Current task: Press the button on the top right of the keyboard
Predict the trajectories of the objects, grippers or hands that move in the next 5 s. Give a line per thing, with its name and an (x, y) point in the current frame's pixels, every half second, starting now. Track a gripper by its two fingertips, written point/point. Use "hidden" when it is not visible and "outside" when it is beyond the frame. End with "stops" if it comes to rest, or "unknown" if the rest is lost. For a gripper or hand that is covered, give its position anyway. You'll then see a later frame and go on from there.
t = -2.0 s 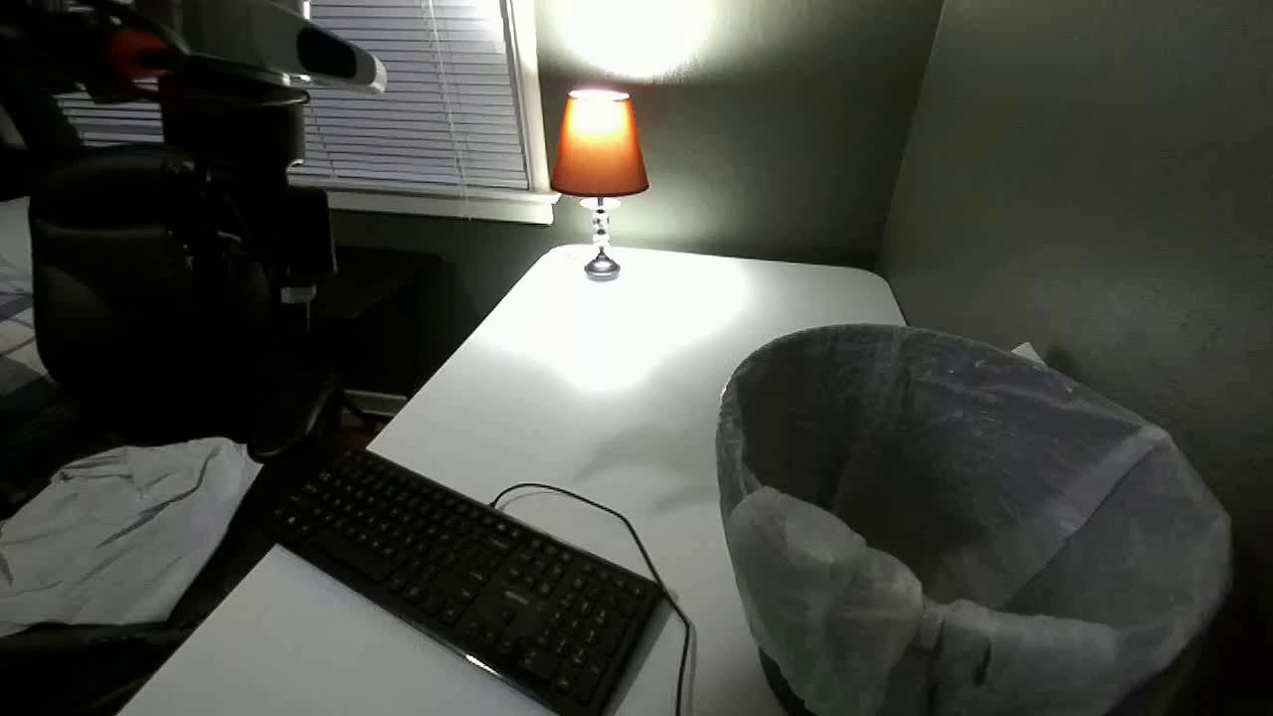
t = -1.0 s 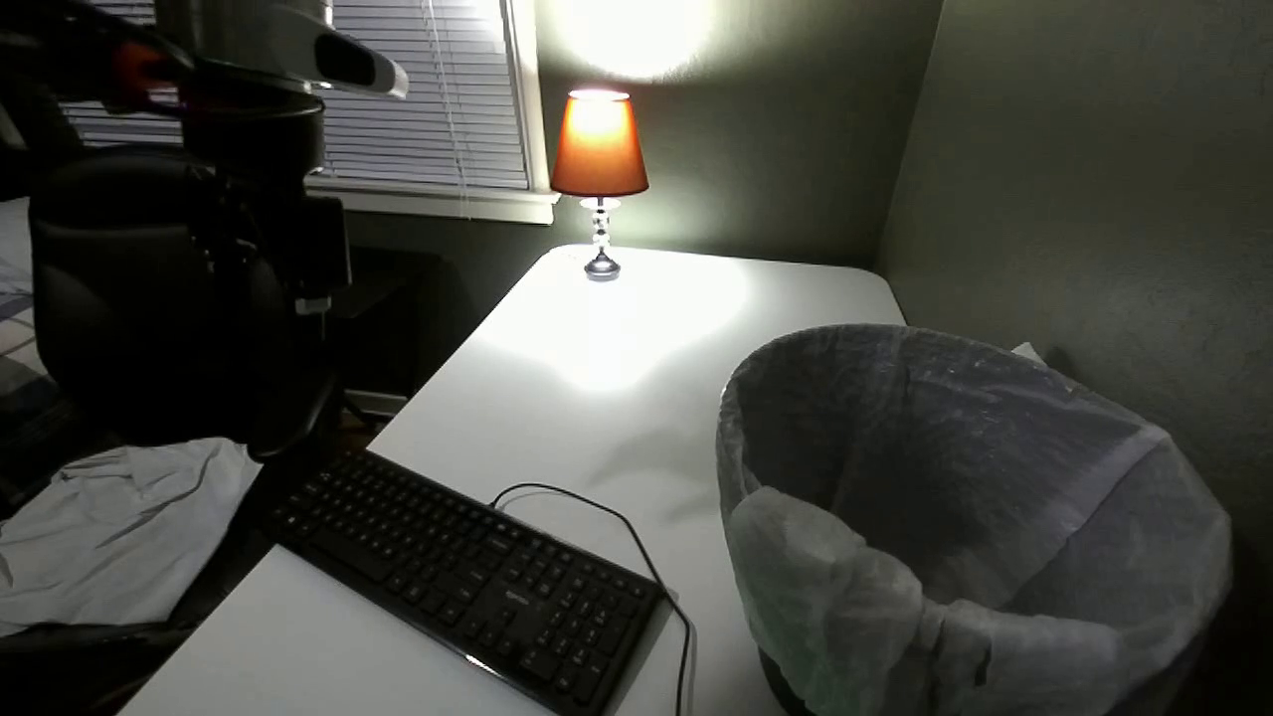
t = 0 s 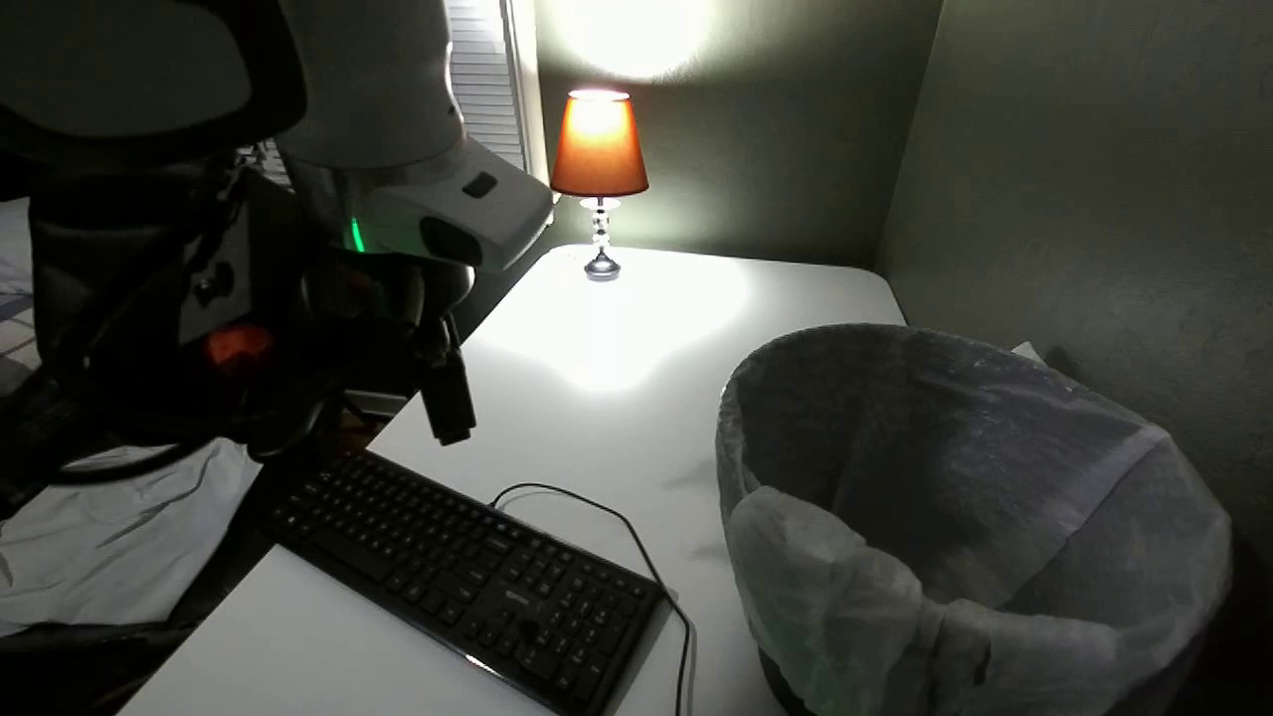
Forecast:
gripper: (456, 437)/(429, 361) (502, 484)/(496, 436) (536, 503)/(536, 502) (560, 531)/(560, 530) (561, 529)/(562, 528) (577, 545)/(577, 544) (592, 564)/(592, 563) (600, 579)/(600, 578) (607, 590)/(607, 589) stops

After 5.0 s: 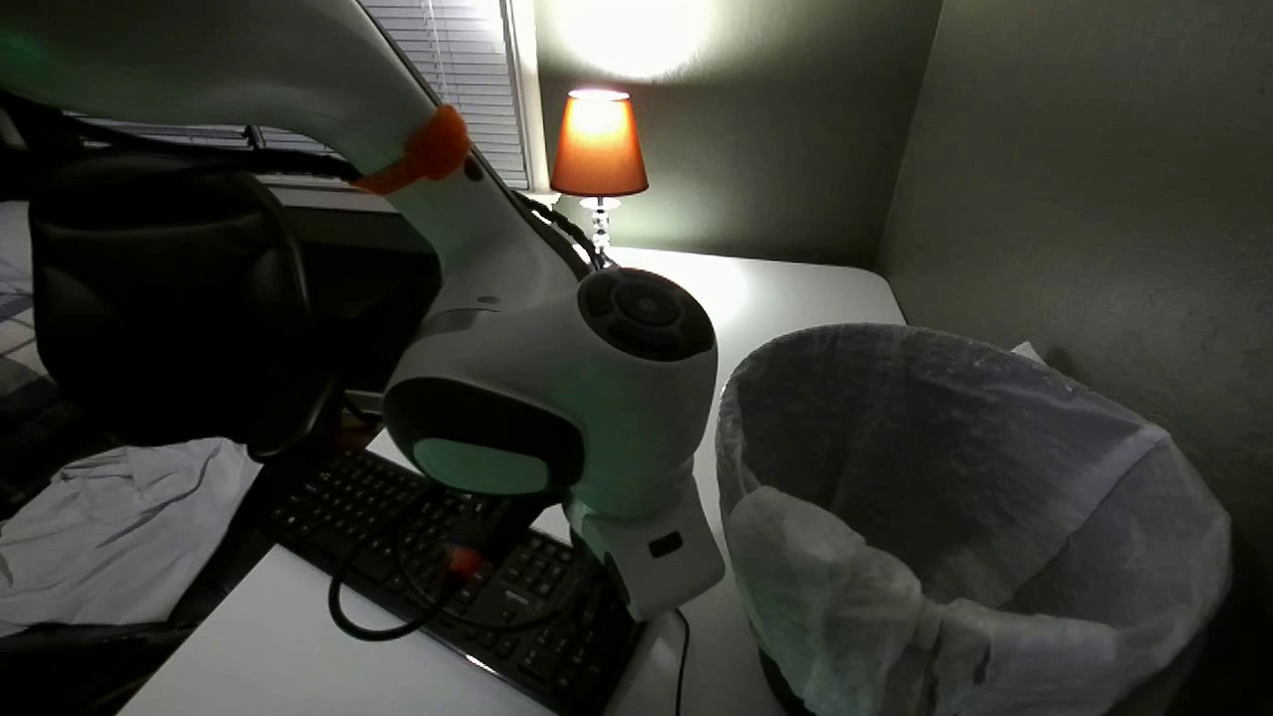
gripper: (608, 596)/(608, 595) (607, 594)/(607, 593) (612, 596)/(612, 595) (613, 596)/(613, 595) (612, 595)/(612, 594) (603, 579)/(603, 578) (595, 575)/(603, 550) (580, 604)/(604, 532) (593, 627)/(619, 541) (597, 625)/(621, 539) (599, 596)/(616, 516)

